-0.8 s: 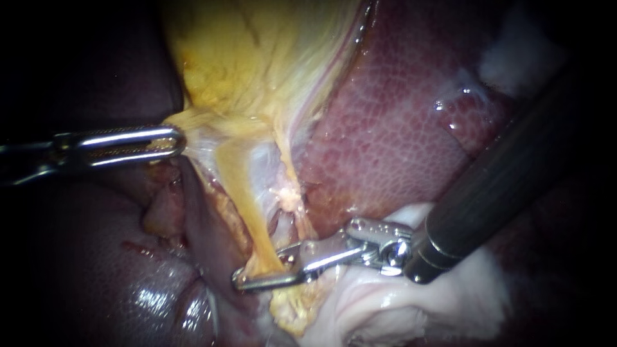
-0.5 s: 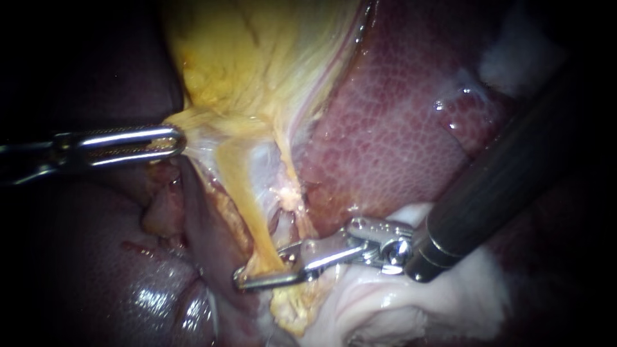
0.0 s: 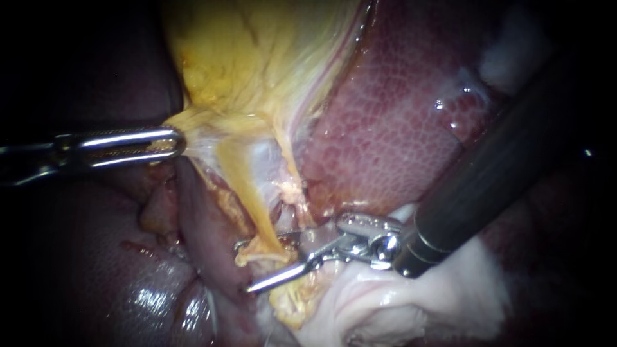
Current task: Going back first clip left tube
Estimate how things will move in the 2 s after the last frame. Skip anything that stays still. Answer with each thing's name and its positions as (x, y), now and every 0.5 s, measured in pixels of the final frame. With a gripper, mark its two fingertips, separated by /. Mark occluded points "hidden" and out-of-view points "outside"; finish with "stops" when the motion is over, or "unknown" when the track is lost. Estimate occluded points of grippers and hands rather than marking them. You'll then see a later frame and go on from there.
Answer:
left gripper: (183, 139)/(181, 147) (183, 139)/(181, 147) (183, 140)/(181, 148) (195, 143)/(193, 152) (212, 147)/(210, 156)
right gripper: (236, 246)/(245, 290) (272, 232)/(283, 278) (316, 207)/(330, 257) (357, 179)/(371, 233) (367, 175)/(381, 230)

